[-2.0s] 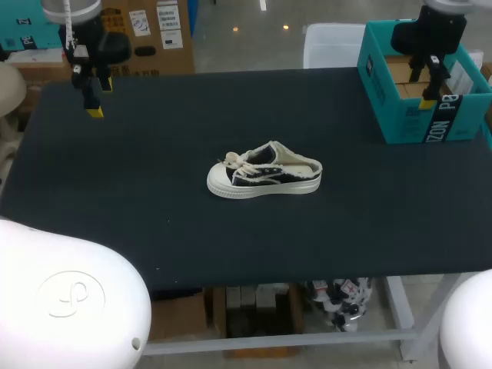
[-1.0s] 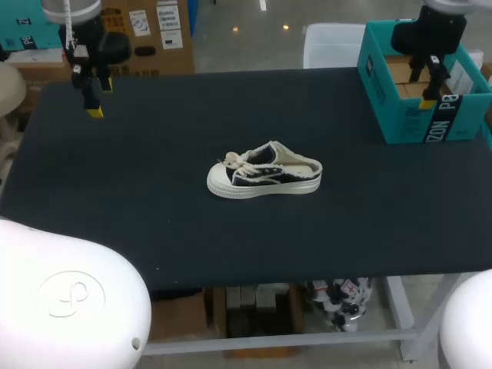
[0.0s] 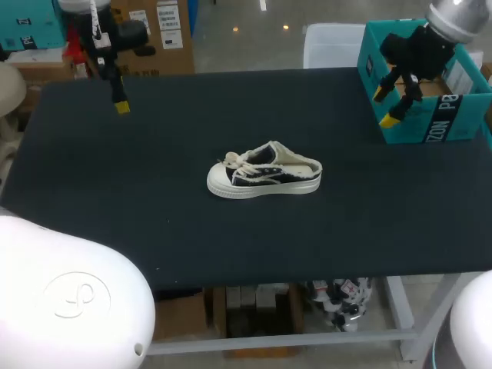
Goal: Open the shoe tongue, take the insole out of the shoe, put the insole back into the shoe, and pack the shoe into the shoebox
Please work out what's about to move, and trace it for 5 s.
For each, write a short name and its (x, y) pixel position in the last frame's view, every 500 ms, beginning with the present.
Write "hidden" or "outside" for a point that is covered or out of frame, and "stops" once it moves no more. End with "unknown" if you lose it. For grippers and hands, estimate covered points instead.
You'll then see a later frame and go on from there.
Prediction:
robot's left gripper: (123, 95) (134, 97) (140, 94) (164, 100) (175, 99) (182, 105) (185, 108) (188, 108) (190, 109) (192, 110) (193, 111)
robot's right gripper: (382, 109) (362, 132) (360, 134) (342, 148) (330, 161) (319, 169) (314, 173) (311, 175) (310, 176) (309, 179) (305, 178)

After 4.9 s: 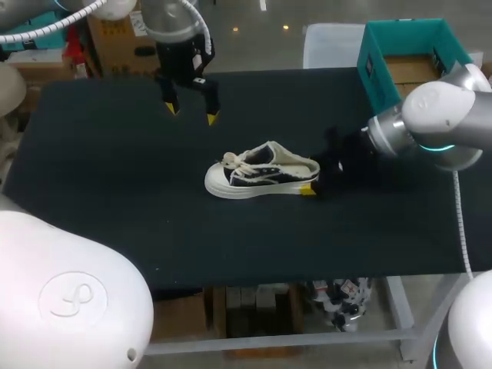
robot's left gripper: (193, 111) (198, 113) (218, 112) (233, 108) (253, 117) (255, 132) (262, 135) (268, 142) (269, 147) (267, 148) (256, 143)

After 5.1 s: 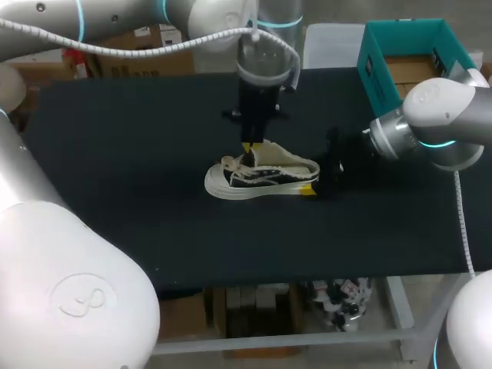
robot's left gripper: (248, 144) (218, 155) (214, 141) (235, 115) (257, 122) (266, 126) (267, 145) (269, 159) (270, 170) (267, 175) (269, 181)

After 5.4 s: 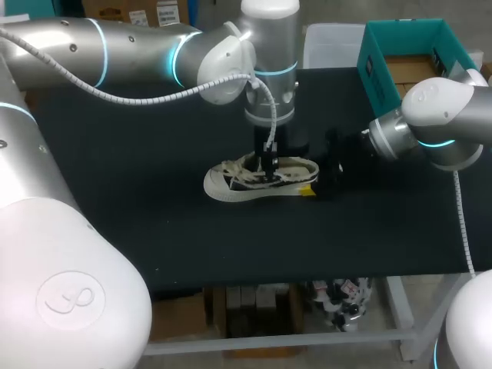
blue and white insole: (263, 179) (263, 180) (263, 179) (263, 179) (263, 178) (263, 177) (264, 174) (269, 167) (274, 161) (279, 155) (284, 148)
robot's left gripper: (271, 181) (271, 183) (269, 181) (266, 179) (266, 176) (266, 174) (269, 167) (278, 155) (278, 152) (276, 145) (281, 136)

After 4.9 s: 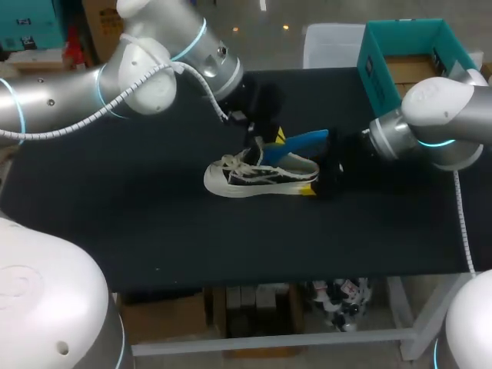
black and white canvas shoe: (261, 171) (261, 171) (261, 171) (261, 171) (261, 171) (261, 171) (261, 171) (261, 171) (267, 163) (272, 158) (274, 161)
blue and white insole: (283, 151) (289, 138) (288, 127) (269, 120) (246, 114) (225, 117) (204, 126) (188, 133) (191, 130) (195, 128) (203, 127)
robot's left gripper: (280, 138) (286, 126) (277, 117) (254, 114) (232, 106) (203, 111) (183, 120) (172, 128) (173, 128) (179, 121) (187, 118)
robot's right gripper: (305, 180) (306, 179) (325, 168) (326, 138) (307, 126) (292, 130) (279, 137) (273, 145) (274, 142) (287, 134) (289, 137)

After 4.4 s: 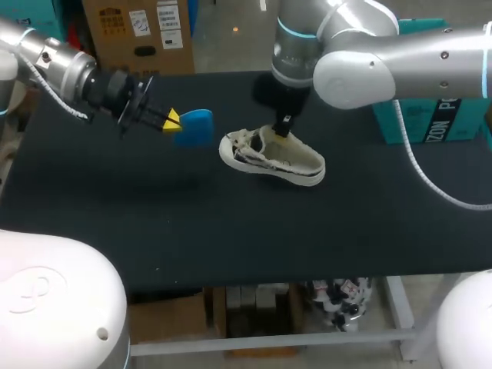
black and white canvas shoe: (272, 157) (274, 161) (275, 165) (275, 168) (268, 171) (270, 175) stops
blue and white insole: (194, 128) (202, 127) (210, 126) (215, 125) (209, 127) (212, 132) (223, 142) (234, 154) (243, 162) (250, 169) (251, 175)
robot's left gripper: (178, 122) (184, 120) (199, 113) (198, 115) (194, 118) (196, 121) (206, 130) (227, 143) (228, 145) (239, 158) (239, 163)
robot's right gripper: (285, 134) (288, 136) (296, 144) (289, 148) (282, 155) (285, 152) (302, 148) (309, 148) (317, 146) (320, 155) (324, 157)

